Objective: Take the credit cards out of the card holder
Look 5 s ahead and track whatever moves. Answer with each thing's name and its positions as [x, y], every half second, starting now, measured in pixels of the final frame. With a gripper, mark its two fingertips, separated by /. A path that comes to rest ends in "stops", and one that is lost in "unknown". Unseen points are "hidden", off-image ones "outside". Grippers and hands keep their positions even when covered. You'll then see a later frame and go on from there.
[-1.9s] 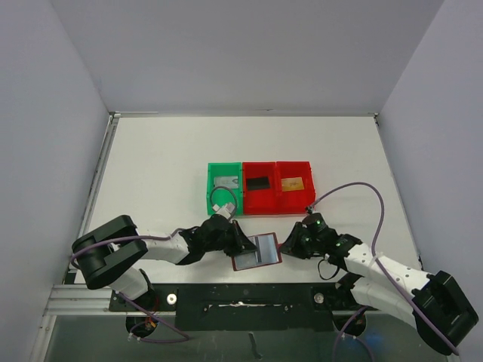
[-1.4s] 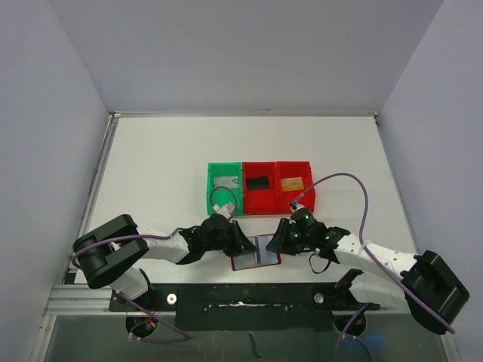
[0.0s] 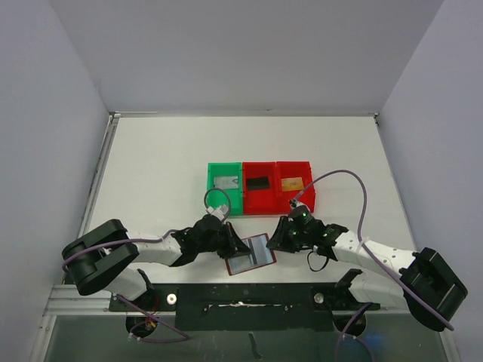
silver card with black stripe: [258, 252] [258, 252] [258, 253] [256, 253] [253, 253] [251, 251] [249, 249] [242, 246] [227, 241] [227, 239] [232, 231]
robot's left gripper: [251, 251]/[251, 251] [251, 252]/[251, 252] [251, 251]/[251, 251] [249, 252]/[249, 252] [245, 253]/[245, 253] [245, 254]/[247, 253] [248, 252]/[248, 252] [235, 244]/[235, 244] [224, 241]/[224, 241] [223, 239]/[223, 239] [229, 230]/[229, 230]
robot's right gripper: [267, 246]/[270, 247] [256, 246]/[259, 247] [256, 246]/[259, 247] [256, 246]/[259, 247] [258, 243]/[261, 244] [254, 246]/[256, 247] [257, 245]/[260, 245] [257, 232]/[260, 232] [250, 248]/[253, 249] [254, 230]/[265, 232] [253, 227]/[265, 226]

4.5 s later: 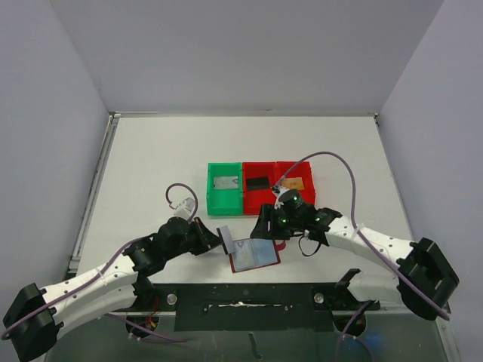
silver card with black stripe: [226, 240] [232, 232] [231, 230] [232, 234] [231, 233] [230, 231] [231, 230] [232, 218] [235, 195] [231, 183] hidden
robot's left gripper: [223, 240]/[223, 240] [228, 232]/[228, 232] [226, 230]/[226, 230] [227, 235]/[227, 235] [225, 233]/[225, 233] [225, 233]/[225, 233] [225, 232]/[225, 232] [225, 232]/[226, 232] [208, 220]/[218, 215] [166, 205]/[181, 195] [149, 200]/[166, 191]
robot's right gripper: [252, 236]/[263, 237] [254, 226]/[265, 226] [243, 223]/[253, 223] [232, 227]/[238, 226] [232, 234]/[235, 233] [233, 233]/[233, 232] [234, 232]/[234, 232] [235, 230]/[235, 230] [240, 199]/[240, 199] [240, 187]/[240, 187] [228, 180]/[228, 180]

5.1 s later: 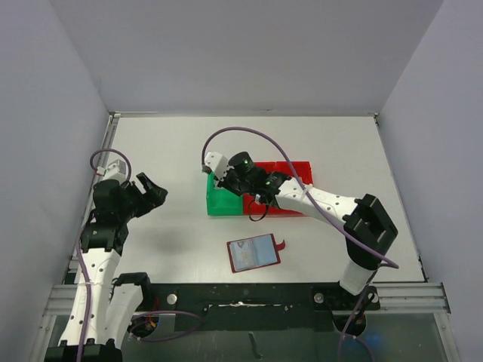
robot's right gripper: [226, 181]/[226, 181] [227, 176]/[227, 176] [227, 176]/[227, 176] [228, 178]/[228, 177] [228, 183]/[229, 177] [227, 184]/[228, 176] [226, 185]/[228, 173] [221, 177]/[226, 163] [249, 171]/[271, 158] [266, 191]/[288, 189] [250, 232]/[268, 233]

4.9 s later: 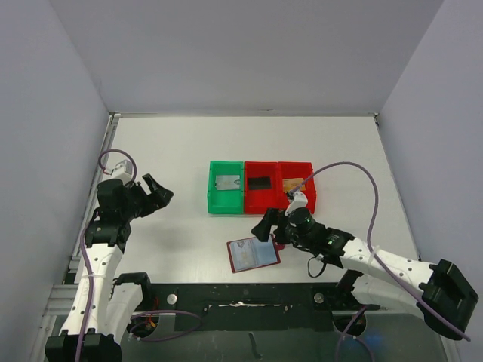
robot's left gripper: [155, 200]/[171, 193] [155, 200]/[171, 192] [180, 208]/[194, 202] [219, 236]/[227, 234] [230, 242]/[238, 241] [236, 248]/[241, 247] [235, 251]/[240, 251] [234, 251]/[237, 250] [234, 251]/[235, 251] [232, 248]/[233, 248] [245, 244]/[247, 244]
robot's right gripper: [253, 230]/[272, 231] [240, 246]/[252, 245] [244, 251]/[251, 251] [247, 249]/[253, 250] [248, 240]/[255, 241] [252, 248]/[255, 249] [252, 249]/[254, 250] [253, 251]/[253, 251] stops

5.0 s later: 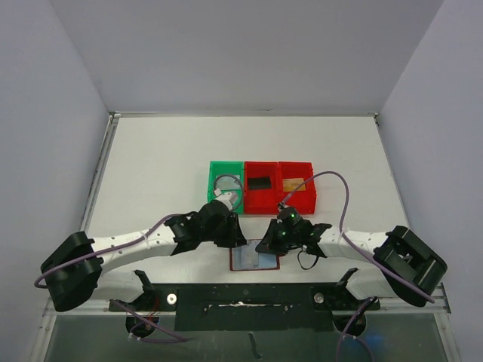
robot's left gripper: [244, 242]/[246, 242] [244, 252]/[244, 252] [243, 251]/[243, 251] [246, 251]/[246, 251] [246, 251]/[246, 251] [246, 251]/[246, 251] [245, 250]/[245, 250] [240, 247]/[242, 247] [243, 249]/[246, 250] stops

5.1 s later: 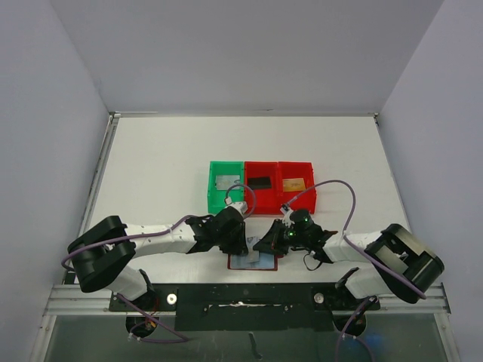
silver printed card: [251, 250] [258, 250] [256, 249] [255, 235] [254, 222] [248, 200] hidden hidden hidden hidden hidden
robot's left gripper: [246, 252]/[247, 252] [240, 248]/[243, 249] [226, 228]/[233, 228] [193, 214]/[209, 212] [167, 204]/[188, 199] [148, 199]/[170, 191] [135, 201]/[157, 190] [132, 201]/[154, 190] [130, 201]/[152, 189] stops
robot's right gripper: [254, 248]/[254, 248] [261, 249]/[261, 249] [258, 247]/[258, 247] [256, 248]/[256, 248] [256, 221]/[256, 221] [251, 203]/[251, 203] [234, 190]/[234, 190] [225, 184]/[225, 184] [223, 176]/[223, 176] stops

